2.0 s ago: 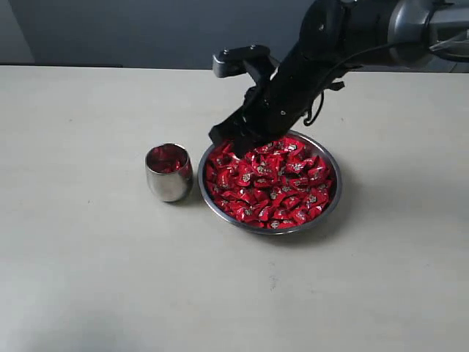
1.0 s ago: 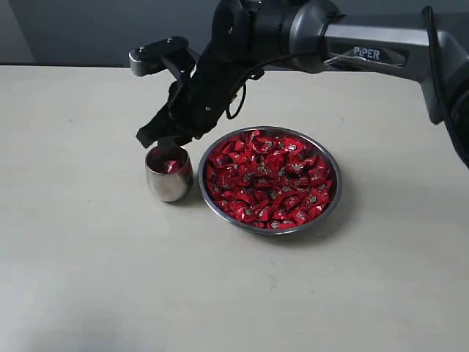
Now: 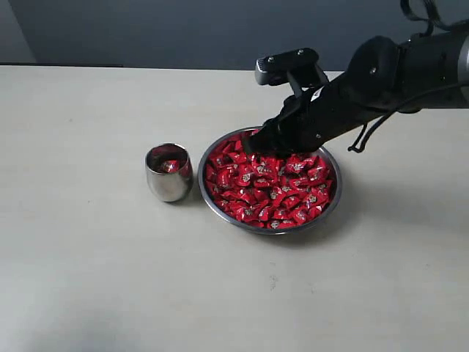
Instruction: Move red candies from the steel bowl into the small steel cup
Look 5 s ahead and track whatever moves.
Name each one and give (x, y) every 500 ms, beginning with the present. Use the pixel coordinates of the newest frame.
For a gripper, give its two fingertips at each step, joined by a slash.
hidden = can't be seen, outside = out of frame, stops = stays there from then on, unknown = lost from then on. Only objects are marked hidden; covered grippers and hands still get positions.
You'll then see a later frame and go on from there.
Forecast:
robot's right gripper: (258, 152)/(277, 146) (241, 155)/(259, 150) (239, 166)/(257, 162) (240, 174)/(261, 175) (218, 165)/(239, 173) (198, 133)/(219, 143) (213, 154)/(233, 163) (225, 175)/(245, 184) (225, 175)/(245, 184) (232, 181)/(251, 189) (234, 180)/(253, 188)

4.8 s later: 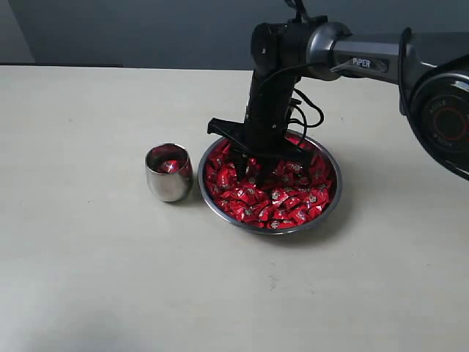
red wrapped candy: (251, 170) (250, 169) (255, 170) (256, 170) (256, 170) hidden hidden (236, 146) (210, 145) (183, 145) (168, 144)
robot's right gripper: (236, 184)/(256, 192) (233, 180)/(252, 188) (239, 185)/(258, 193) (240, 186)/(260, 193) (241, 186)/(260, 193) (250, 189)/(251, 189) (244, 167)/(244, 167) (244, 146)/(244, 146) (202, 102)/(202, 102) (154, 144)/(155, 144) (168, 149)/(168, 149)

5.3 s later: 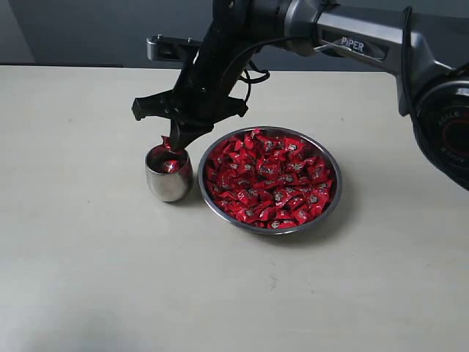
red wrapped candy: (170, 144) (169, 166) stops
robot's right gripper: (168, 149)/(169, 149) (155, 149)/(175, 149) (163, 125)/(189, 122) (277, 137)/(299, 129) (277, 136)/(299, 128) (260, 130)/(282, 123) (234, 136)/(254, 129) (235, 148)/(254, 139) (237, 157)/(256, 148) (242, 155)/(251, 151) (257, 142)/(268, 138)

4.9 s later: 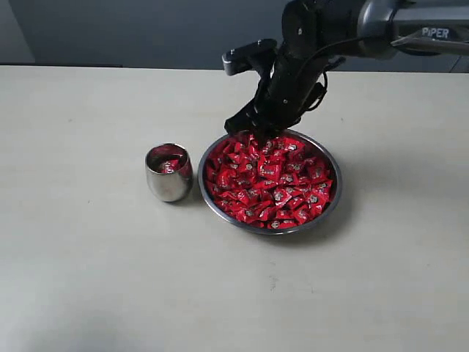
red wrapped candy: (250, 137) hidden hidden (171, 154) (170, 153) (169, 155) (164, 163) stops
robot's right gripper: (253, 146)/(263, 141) (225, 149)/(236, 145) (168, 149)/(179, 144) (148, 155)/(159, 150) (157, 156)/(167, 150) (155, 155)/(169, 148) (153, 159)/(174, 147) (237, 101)/(260, 93) (282, 155)/(305, 154) (258, 157)/(278, 157) (268, 160)/(289, 159)

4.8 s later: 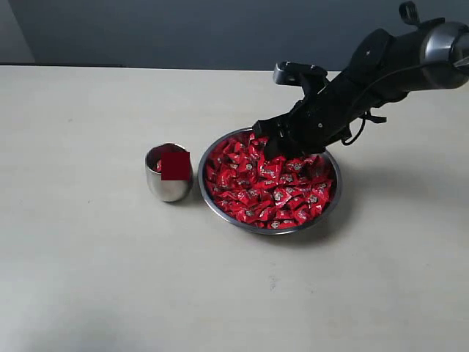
red wrapped candy: (270, 170) hidden hidden hidden hidden (256, 175) (252, 169) (252, 157) (237, 146) (188, 139) (167, 146)
robot's right gripper: (261, 156)/(282, 157) (267, 160)/(288, 160) (264, 174)/(277, 174) (255, 177)/(275, 173) (254, 177)/(273, 171) (259, 185)/(271, 181) (256, 174)/(265, 172) (260, 171)/(260, 171) (258, 138)/(258, 138) (174, 123)/(175, 123) (169, 155)/(170, 155)

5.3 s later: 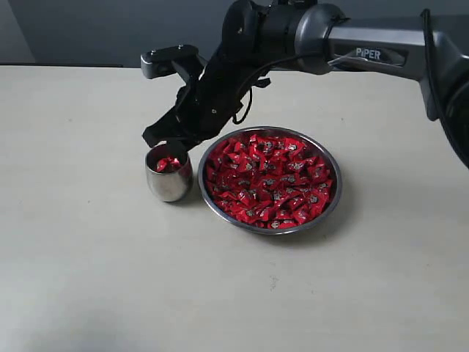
red wrapped candy: (265, 147) (265, 147) (265, 147) (265, 147) (263, 152) (262, 157) (259, 160) (259, 155) (253, 140) (198, 121) (160, 122)
robot's right gripper: (165, 154)/(175, 150) (163, 138)/(182, 129) (229, 118)/(249, 111) (270, 151)/(290, 148) (261, 154)/(280, 151) (268, 170)/(286, 165) (262, 171)/(280, 167) (269, 169)/(270, 169) (276, 141)/(276, 141) (206, 121)/(206, 121) (166, 142)/(166, 142)

